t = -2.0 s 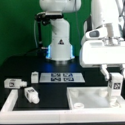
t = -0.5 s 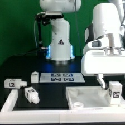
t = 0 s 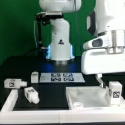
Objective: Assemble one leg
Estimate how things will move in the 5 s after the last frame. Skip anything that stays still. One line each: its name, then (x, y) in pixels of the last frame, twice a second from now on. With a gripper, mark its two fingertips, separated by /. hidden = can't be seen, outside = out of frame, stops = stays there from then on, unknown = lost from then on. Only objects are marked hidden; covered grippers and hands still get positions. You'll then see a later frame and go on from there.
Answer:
white table leg with markers: (114, 95) (114, 95) (114, 95) (114, 95) (115, 95) (115, 96) (116, 96) (115, 96) (114, 96) (116, 96) (117, 96)
gripper: (105, 87)/outside (103, 90)/(124, 89) (109, 90)/(118, 90) (108, 90)/(118, 91) (112, 89)/(119, 93) (108, 90)/(123, 93) (106, 92)/outside (106, 93)/(122, 91) (109, 92)/(119, 92) (114, 90)/(122, 93) (118, 91)/(123, 95)

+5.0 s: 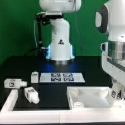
gripper: (118, 91)/(123, 95) (108, 91)/outside (106, 92)/outside (108, 95)/outside (112, 95)/(121, 97) (113, 94)/(118, 98) (107, 94)/(124, 98) (105, 95)/outside (108, 93)/outside (113, 93)/(122, 93) (110, 92)/(119, 94)

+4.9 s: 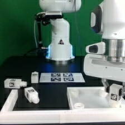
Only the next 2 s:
gripper: (111, 92)/(120, 94) (111, 91)/(116, 95) (112, 91)/(114, 94) (112, 90)/(112, 94) (113, 86)/(113, 93)

